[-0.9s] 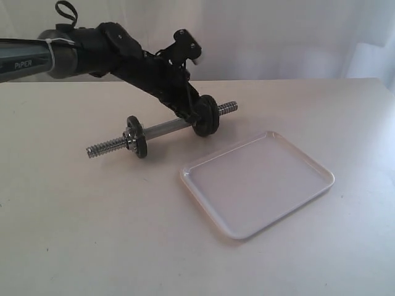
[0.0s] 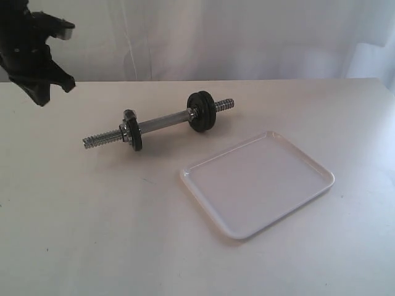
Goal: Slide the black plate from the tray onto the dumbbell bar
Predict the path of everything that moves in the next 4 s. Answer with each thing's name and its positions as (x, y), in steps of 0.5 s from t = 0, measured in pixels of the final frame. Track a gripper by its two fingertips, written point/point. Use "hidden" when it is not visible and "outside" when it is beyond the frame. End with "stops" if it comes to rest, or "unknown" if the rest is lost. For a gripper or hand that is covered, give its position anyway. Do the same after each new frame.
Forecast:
robot's left gripper: (41, 97)/(44, 98) outside outside outside outside outside outside outside unknown

